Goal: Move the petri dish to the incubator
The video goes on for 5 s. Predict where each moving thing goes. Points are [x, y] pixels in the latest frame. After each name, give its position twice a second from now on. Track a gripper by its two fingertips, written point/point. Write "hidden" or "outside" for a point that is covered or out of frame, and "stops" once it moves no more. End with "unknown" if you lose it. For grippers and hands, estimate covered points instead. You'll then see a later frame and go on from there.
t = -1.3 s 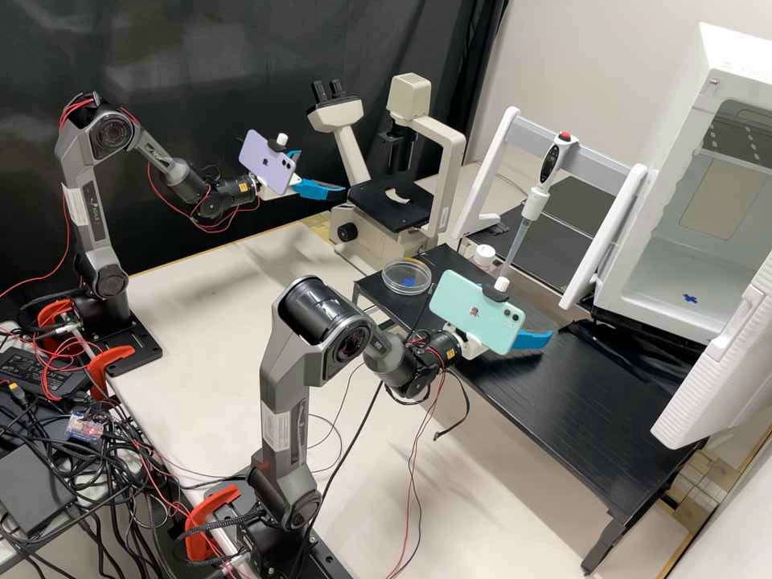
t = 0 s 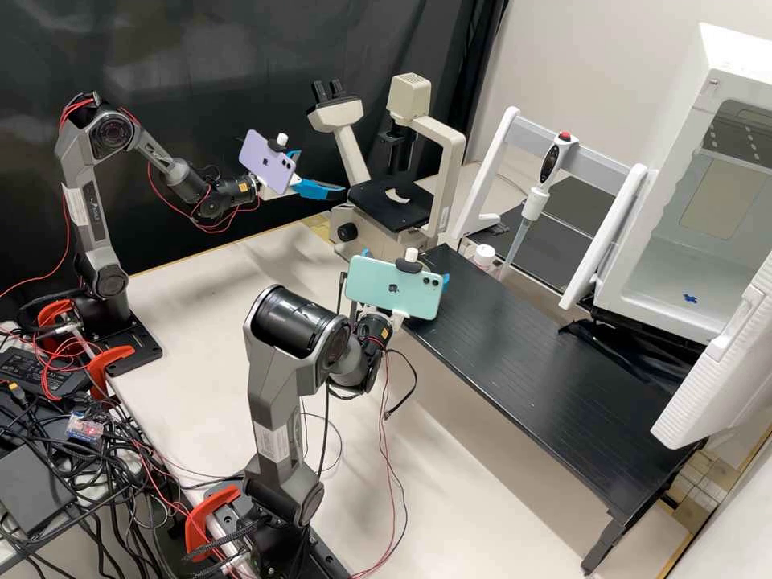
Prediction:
robot's right gripper: [443, 281]/[373, 258] [440, 287]/[379, 266] [431, 287]/[388, 272] [432, 285]/[389, 271] [432, 285]/[389, 271] [440, 287]/[396, 272] [540, 344]/[499, 314] [659, 370]/[616, 329] [724, 342]/[680, 299] [739, 314]/[693, 278] [739, 324]/[669, 274]

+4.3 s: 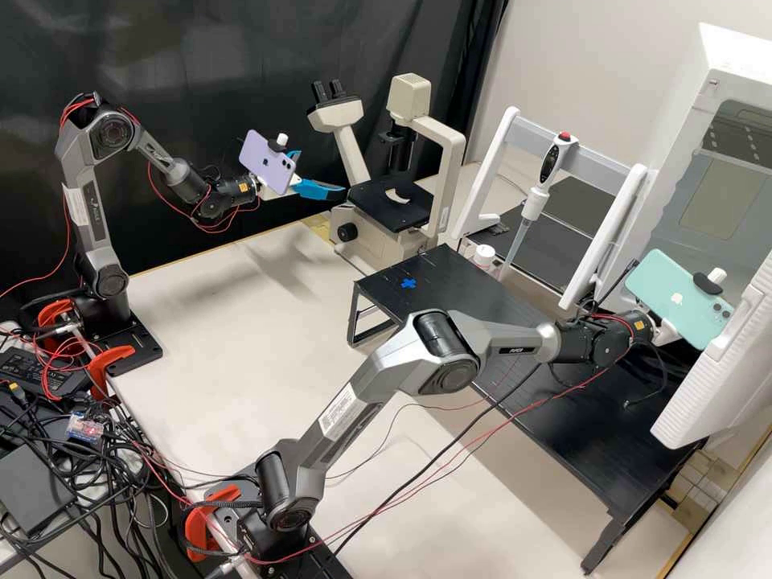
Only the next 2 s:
robot's right gripper: [740, 325]/[695, 286] [729, 314]/[683, 282] [736, 325]/[665, 276] [722, 339]/[651, 286] [693, 355]/[621, 294]

